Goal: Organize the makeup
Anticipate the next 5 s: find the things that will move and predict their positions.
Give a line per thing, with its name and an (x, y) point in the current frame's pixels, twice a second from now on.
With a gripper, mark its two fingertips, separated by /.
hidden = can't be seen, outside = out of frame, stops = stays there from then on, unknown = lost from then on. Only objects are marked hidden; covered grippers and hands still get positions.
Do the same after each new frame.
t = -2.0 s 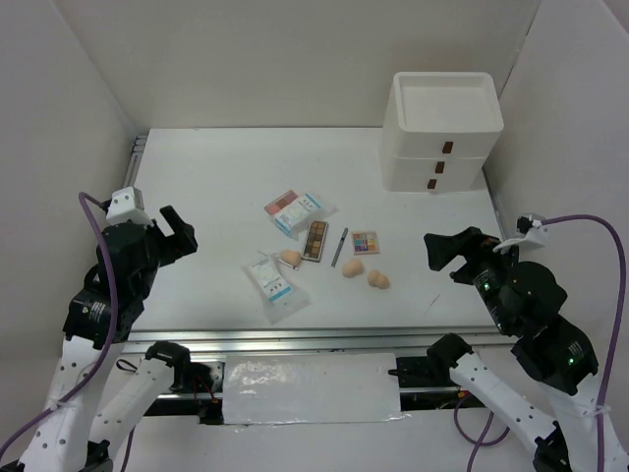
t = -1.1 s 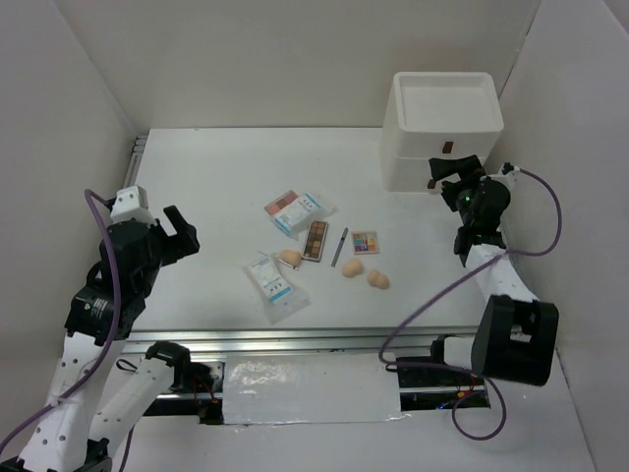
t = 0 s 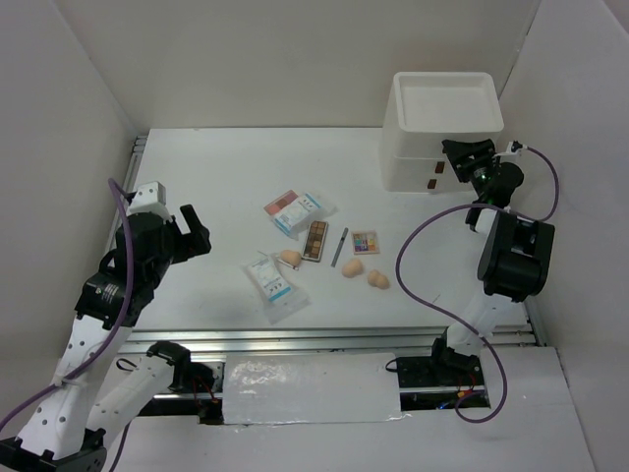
white top drawer: (447, 142) (447, 142) (448, 148) (450, 158) stops
beige makeup sponge: (352, 268) (352, 268) (352, 268) (352, 268) (352, 268) (352, 268) (352, 268) (352, 269) (351, 269) (352, 260) (415, 140)
robot's right gripper: (447, 140)/(451, 153) (449, 146)/(450, 148) (454, 157)/(454, 157) (458, 174)/(458, 174) (459, 167)/(467, 182) (405, 180)/(423, 199) (335, 236)/(366, 237) (339, 258)/(364, 255) (345, 263)/(355, 261) (350, 259)/(350, 259) (421, 132)/(421, 132)

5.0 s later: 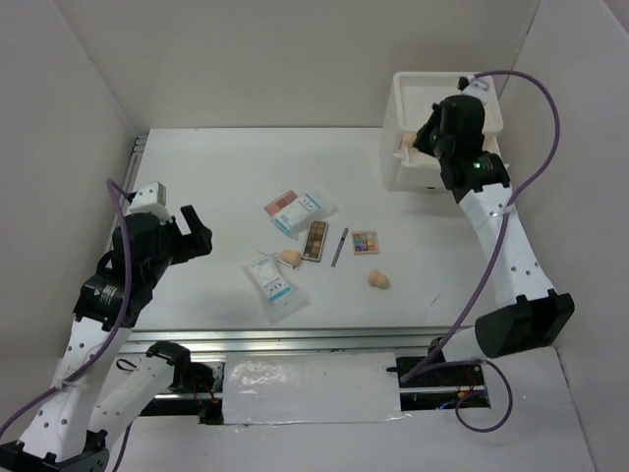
beige makeup sponge: (414, 140) (442, 147) (470, 157) (483, 161) (483, 161) (483, 161) (483, 161) hidden (483, 161) stops
beige gourd-shaped makeup sponge: (378, 279) (378, 279) (378, 279) (378, 279) (378, 279) (370, 254) (375, 187) (428, 151) (418, 158) stops
robot's right gripper: (421, 132)/(421, 132) (446, 137)/(455, 141) (394, 161)/(427, 172) (362, 253)/(394, 254) (363, 281)/(391, 280) (369, 281)/(376, 281) (376, 160)/(384, 161) (416, 146)/(444, 155) (341, 161)/(376, 161) (274, 249)/(298, 239) (281, 258)/(299, 250)

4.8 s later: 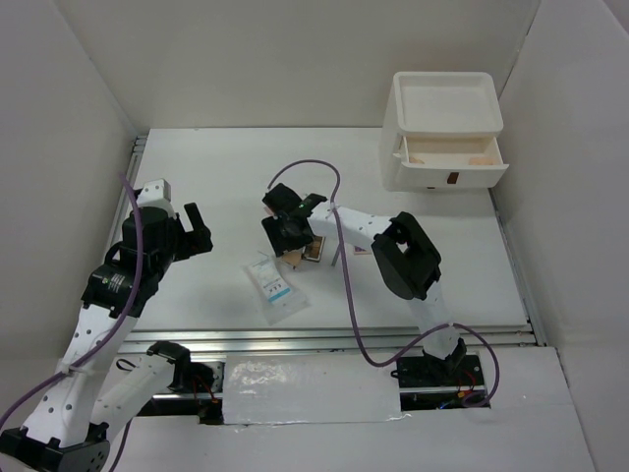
white top drawer: (451, 162) (451, 162) (451, 162) (451, 162) (451, 162) (452, 158) (452, 150) (450, 142) (448, 137) stops
beige makeup sponge: (483, 161) (483, 161) (483, 161) hidden hidden (477, 146) (480, 146) hidden hidden hidden hidden
beige makeup sponge: (291, 258) (293, 259) (351, 169) (411, 162) (443, 160) hidden hidden hidden hidden hidden hidden
robot's right gripper: (279, 254)/(297, 247) (287, 255)/(292, 253) (350, 161)/(354, 161) (438, 139)/(451, 147) (443, 171)/(446, 173) (454, 184)/(454, 184) (459, 162)/(459, 162) (453, 148)/(453, 148) (449, 145)/(450, 147) (443, 165)/(449, 177) (440, 162)/(444, 174)

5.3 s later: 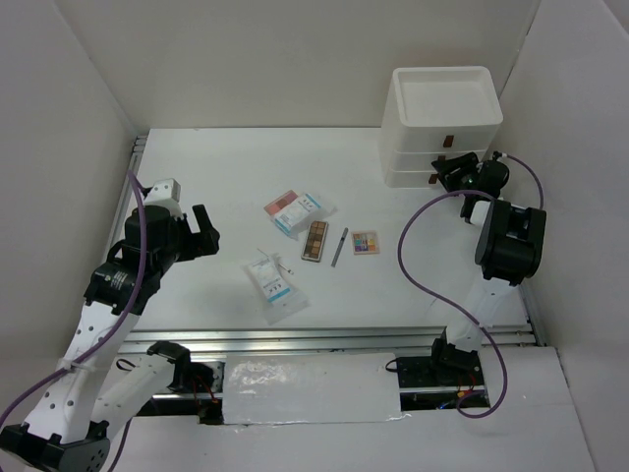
white middle drawer: (440, 159) (440, 159) (441, 162) (444, 171) (447, 178) stops
robot's left gripper: (181, 238)/(217, 232) (183, 239)/(219, 233) (184, 238)/(220, 233) (185, 238)/(221, 233) (185, 238)/(221, 233) (186, 238)/(222, 233) (184, 238)/(220, 233) (188, 243)/(224, 237) (197, 244)/(232, 237) (235, 196)/(264, 187) (259, 183)/(287, 181)
robot's right gripper: (435, 161)/(440, 173) (440, 161)/(442, 165) (442, 166)/(442, 166) (446, 187)/(446, 187) (452, 192)/(453, 194) (443, 180)/(454, 198) (370, 186)/(398, 195) (331, 208)/(365, 210) (323, 217)/(357, 219) (339, 230)/(370, 237) (356, 238)/(385, 240)

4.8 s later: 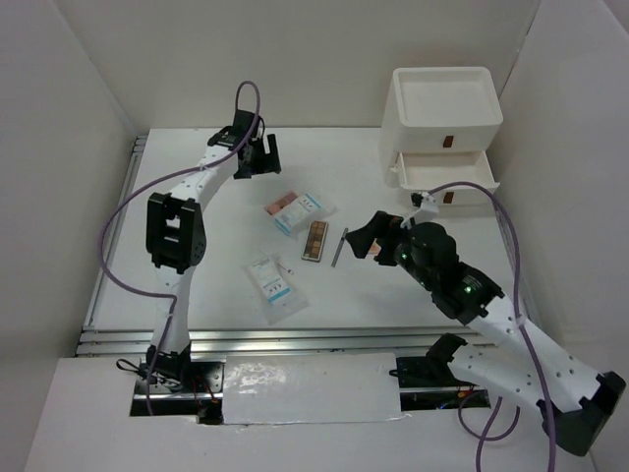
pink blush palette: (282, 205) (282, 205) (282, 205) (282, 205) (282, 205) (282, 203) (278, 201) (273, 199) (281, 192) (320, 178) (336, 190)
robot's left gripper: (250, 177)/(278, 171) (280, 196)/(307, 198) (282, 211)/(310, 215) (271, 185)/(300, 188) (268, 203)/(294, 209) (269, 202)/(295, 208) (267, 200)/(286, 204) (266, 201)/(283, 202) (275, 190)/(292, 192) (329, 172)/(344, 179) (329, 176)/(345, 185)
robot's right gripper: (347, 233)/(376, 238) (357, 241)/(386, 241) (359, 245)/(387, 241) (359, 246)/(387, 242) (396, 235)/(422, 236) (397, 229)/(424, 234) (395, 229)/(422, 233) (393, 230)/(421, 233) (394, 229)/(421, 233) (397, 221)/(425, 229) (356, 196)/(385, 202)

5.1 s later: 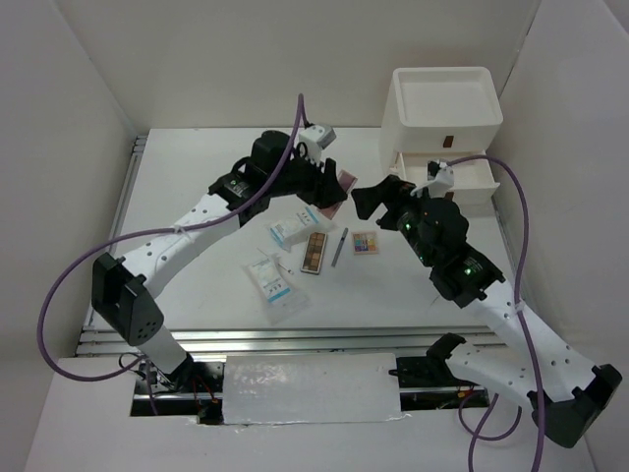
pink blush palette: (337, 195) (333, 206) (333, 206) (405, 174) (442, 162) (452, 179) stops
robot's left gripper: (331, 185)/(346, 195) (328, 198)/(343, 209) (324, 194)/(346, 212) (276, 185)/(311, 189) (247, 224)/(282, 226) (245, 238)/(280, 241) (217, 243)/(256, 241) (224, 251)/(261, 249) (231, 257)/(267, 256) stops
robot's right gripper: (354, 189)/(382, 196) (337, 191)/(356, 196) (341, 192)/(344, 192) (406, 164)/(408, 166) (461, 160)/(462, 163) (458, 141)/(465, 169) (346, 175)/(375, 185) (347, 223)/(379, 224) (355, 236)/(385, 237) (353, 246)/(382, 246) (353, 247)/(378, 245)

